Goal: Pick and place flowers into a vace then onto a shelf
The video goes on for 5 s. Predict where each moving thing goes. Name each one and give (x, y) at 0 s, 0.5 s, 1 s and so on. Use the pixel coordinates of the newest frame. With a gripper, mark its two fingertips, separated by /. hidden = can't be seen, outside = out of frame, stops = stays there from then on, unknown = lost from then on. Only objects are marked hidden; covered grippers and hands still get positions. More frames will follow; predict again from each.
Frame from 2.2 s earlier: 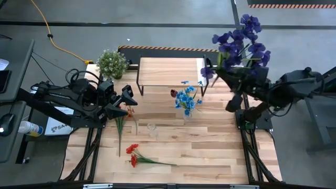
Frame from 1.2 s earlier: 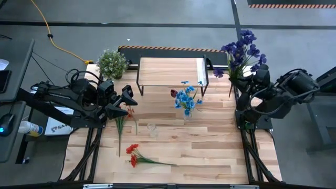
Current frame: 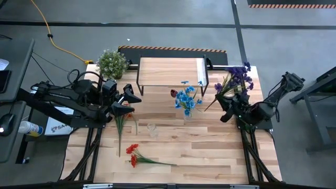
purple flower bunch: (234, 83) (223, 85) (217, 89) (213, 89) (210, 89) (208, 90) (207, 93) (206, 101) (206, 106) (207, 109) (206, 110)
dark red tulip: (177, 98) (177, 98) (177, 98) (177, 98) (177, 98) (178, 98) (178, 97) (179, 96) (180, 94) (181, 93) (183, 92)
robot's right gripper: (216, 95)/(216, 95) (205, 95)/(205, 95) (203, 97)/(203, 97) (199, 96)/(199, 96) (197, 97)/(197, 97) (197, 98)/(197, 98) (194, 102)/(195, 101) (192, 106)/(193, 104) (192, 110)/(194, 106) (198, 114)/(199, 109) (201, 116)/(201, 112)

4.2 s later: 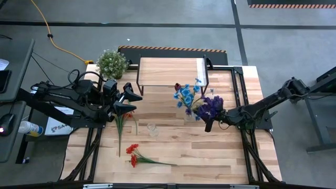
robot's right gripper: (194, 112)/(195, 107) (200, 115)/(201, 110) (201, 118)/(201, 113) (201, 120)/(201, 115) (202, 121)/(201, 116) (203, 121)/(202, 115) (207, 116)/(206, 111) (211, 117)/(209, 113) (216, 114)/(213, 109) (225, 109)/(221, 104) (227, 108)/(222, 103)

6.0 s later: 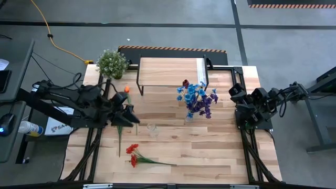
robot's left gripper: (140, 123)/(132, 126) (130, 138)/(122, 142) (117, 155)/(113, 159) (109, 156)/(109, 159) (110, 149)/(115, 151) (111, 144)/(117, 146) (110, 139)/(116, 140) (110, 137)/(118, 137) (114, 135)/(123, 136) (116, 139)/(125, 140) (118, 138)/(127, 139)

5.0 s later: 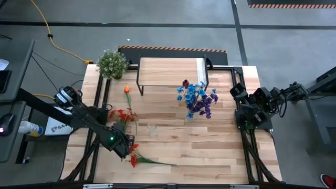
red poppy bunch: (123, 124) (124, 124) (124, 122) (119, 119) (126, 113) (133, 107) (137, 101) (136, 98) stops
robot's left gripper: (118, 138)/(127, 139) (121, 138)/(126, 138) (122, 138)/(123, 138) (114, 135)/(116, 136) (116, 134)/(117, 134) (129, 130)/(131, 130) (135, 118)/(136, 119) (134, 110)/(135, 111) (138, 105)/(139, 106) (141, 109)/(141, 109) (141, 109)/(142, 110)

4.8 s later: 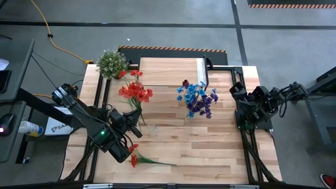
red poppy bunch: (135, 94) (138, 97) (142, 99) (145, 102) (145, 102) (145, 103) (146, 103) (147, 104) (144, 110) (141, 122) (146, 122)
robot's left gripper: (141, 109)/(142, 110) (143, 111)/(144, 112) (146, 112)/(147, 113) (149, 115)/(150, 116) (151, 116)/(152, 117) (149, 115)/(150, 115) (149, 115)/(150, 115) (149, 116)/(151, 117) (148, 120)/(151, 122) (147, 124)/(151, 127) (148, 126)/(152, 129)

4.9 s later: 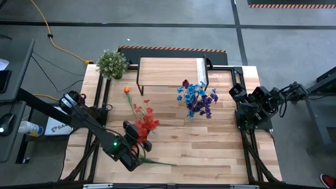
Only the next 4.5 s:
red poppy bunch: (146, 123) (147, 118) (147, 115) stops
robot's left gripper: (148, 125)/(152, 128) (144, 127)/(148, 131) (138, 135)/(142, 139) (127, 131)/(132, 134) (125, 121)/(130, 121) (125, 119)/(130, 118) (125, 114)/(129, 112) (129, 105)/(133, 104) (128, 106)/(132, 104) (130, 108)/(134, 107)

